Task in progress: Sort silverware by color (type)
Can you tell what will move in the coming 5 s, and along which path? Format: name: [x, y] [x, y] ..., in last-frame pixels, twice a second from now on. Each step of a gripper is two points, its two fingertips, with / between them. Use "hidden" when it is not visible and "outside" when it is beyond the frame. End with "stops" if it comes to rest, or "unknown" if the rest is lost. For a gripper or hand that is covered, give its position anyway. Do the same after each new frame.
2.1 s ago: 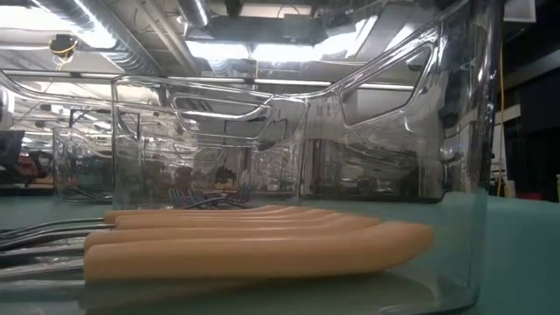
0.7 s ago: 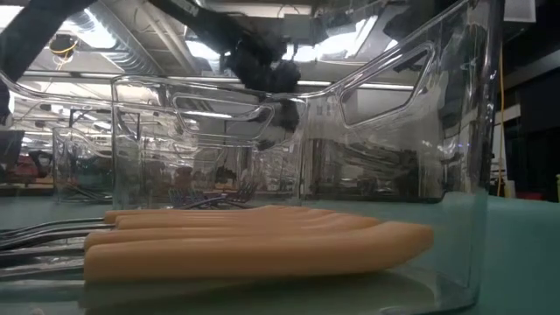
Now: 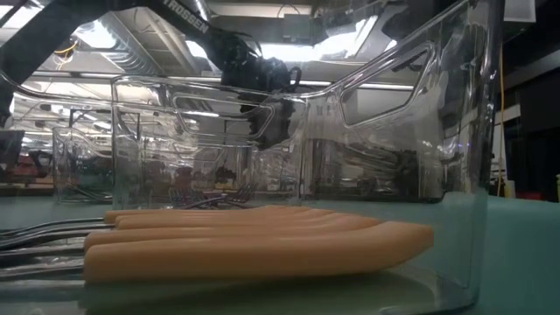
iridescent metal fork: [367, 151] [367, 151] [367, 151] [367, 151] [367, 151] [367, 151] [367, 151] [367, 151] [367, 151] [364, 147] [358, 139]
robot's left gripper: [284, 158]/[290, 154] [282, 140]/[288, 136] [260, 108]/[265, 102] [250, 102]/[255, 96] [253, 101]/[257, 95] stops
robot's right gripper: [399, 68]/[394, 71] [345, 70]/[344, 71] [309, 118]/[310, 119] [310, 173]/[310, 173] [312, 182]/[312, 181] [307, 179]/[309, 176] [306, 196]/[308, 193] [307, 203]/[308, 199] [309, 202]/[309, 201] [318, 201]/[318, 200] [315, 194]/[314, 193]

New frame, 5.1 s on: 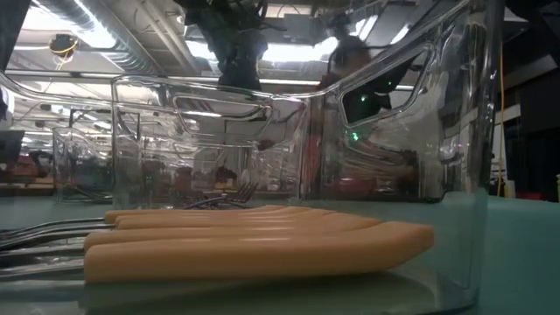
iridescent metal fork: [357, 137] [343, 118] [328, 100] [307, 97] [286, 95] [280, 95] [279, 96] [273, 99] [256, 108] [239, 117] [224, 136]
robot's left gripper: [255, 100]/[259, 92] [250, 102]/[253, 95] [259, 96]/[261, 89] [266, 90]/[267, 81] [259, 93]/[260, 86] [255, 95]/[256, 91] [256, 93]/[256, 92] [256, 92]/[256, 91] [239, 79]/[240, 78] [230, 80]/[232, 79] [223, 135]/[226, 135]
robot's right gripper: [317, 190]/[316, 188] [319, 147]/[318, 146] [312, 121]/[311, 121] [292, 101]/[291, 100] [290, 98]/[288, 97] [288, 96]/[287, 95] [288, 96]/[287, 95] [299, 108]/[299, 103] [331, 113]/[328, 108] [339, 120]/[336, 116] [339, 120]/[335, 116]

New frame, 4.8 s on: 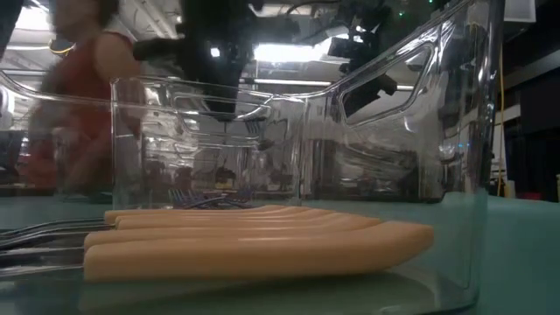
iridescent metal fork: [229, 123] [216, 155] [203, 188] [202, 200] stops
robot's left gripper: [224, 115]/[227, 115] [222, 153]/[225, 153] [204, 182]/[207, 182] [197, 184]/[211, 187] [219, 139]/[227, 139] [234, 90]/[235, 90] [222, 34]/[222, 34] outside [152, 19]/[152, 19] [139, 40]/[139, 40] [137, 58]/[137, 58]

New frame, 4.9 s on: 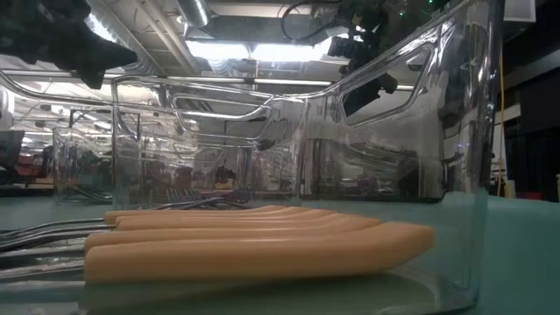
robot's left gripper: [137, 56]/[137, 56] [142, 60]/[142, 60] [142, 68]/[142, 68] stops
robot's right gripper: [338, 119]/[334, 116] [328, 112]/[324, 109] [307, 88]/[307, 93] [287, 26]/[286, 30] outside outside [414, 6]/[411, 9] [433, 36]/[430, 38] [440, 70]/[438, 72] [442, 85]/[439, 87] [441, 94]/[439, 95]

